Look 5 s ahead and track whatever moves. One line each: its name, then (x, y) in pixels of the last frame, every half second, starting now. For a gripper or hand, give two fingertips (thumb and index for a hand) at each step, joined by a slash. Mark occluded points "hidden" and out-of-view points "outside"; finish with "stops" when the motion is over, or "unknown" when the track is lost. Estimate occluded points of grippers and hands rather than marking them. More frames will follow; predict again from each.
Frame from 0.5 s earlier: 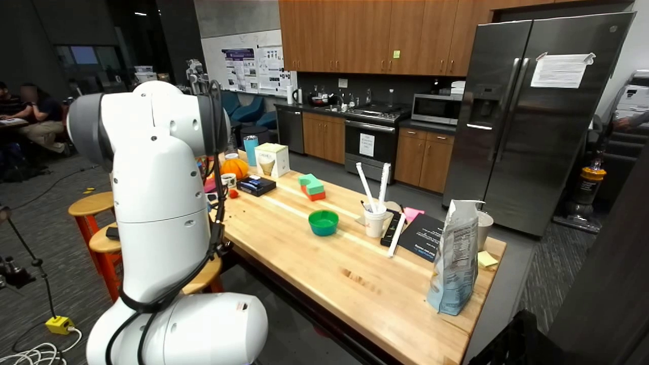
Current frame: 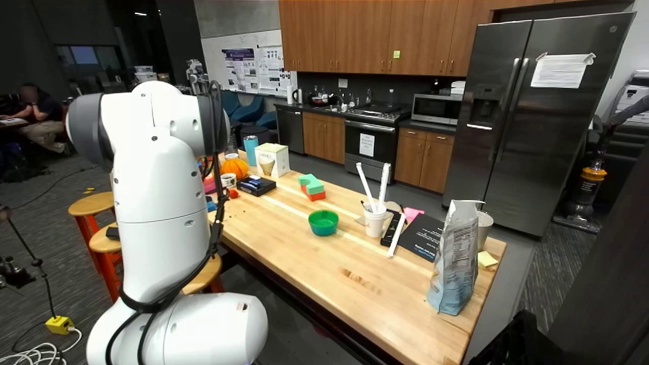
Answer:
orange and black upright vacuum cleaner: (588, 186) (591, 186) (594, 186) (595, 188) (595, 188) (596, 189) (596, 197) (594, 206) (590, 212) (591, 217) (590, 223)
human hand on the left: outside outside outside (633, 121)/(626, 125) (635, 120)/(628, 124) (639, 120)/(632, 124) (642, 125)/(634, 130) (641, 132)/(632, 136) (636, 138)/(626, 142) (645, 142)/(638, 147) (641, 141)/(633, 146)
gripper: (215, 258)/(208, 261) (218, 257)/(212, 260) (226, 251)/(220, 255) (225, 249)/(219, 252) (221, 251)/(215, 254) (215, 254)/(209, 257) (216, 251)/(210, 254) (224, 244)/(219, 247) (225, 244)/(220, 247) (226, 245)/(221, 247) (223, 250)/(217, 251)

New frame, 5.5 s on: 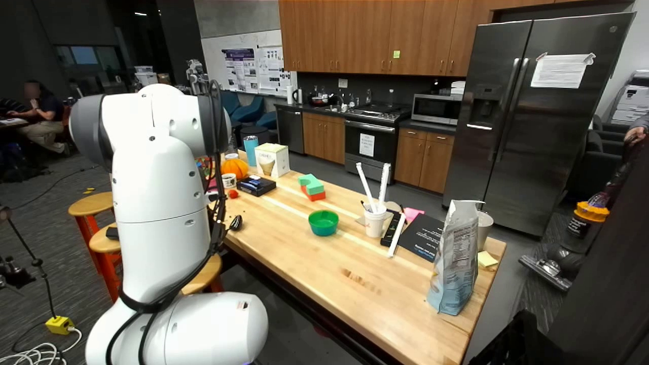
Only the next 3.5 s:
black spoon: (223, 231) (217, 229) (217, 229) (228, 226) (234, 223) stops
orange and black upright vacuum cleaner: (578, 227) (541, 227) (514, 231) (499, 231) (474, 228) (446, 219) (439, 214) (431, 209)
human hand on the left: (635, 138)/(626, 143) (593, 141)/(583, 146) (550, 150)/(540, 154) (521, 157)/(510, 161) (483, 164)/(472, 168) (443, 164)/(433, 168) (440, 160)/(429, 163) (436, 156)/(426, 158)
human hand on the right: outside outside outside outside (584, 201)/(583, 210) (540, 189)/(538, 197) (540, 192)/(538, 200) (540, 196)/(538, 204)

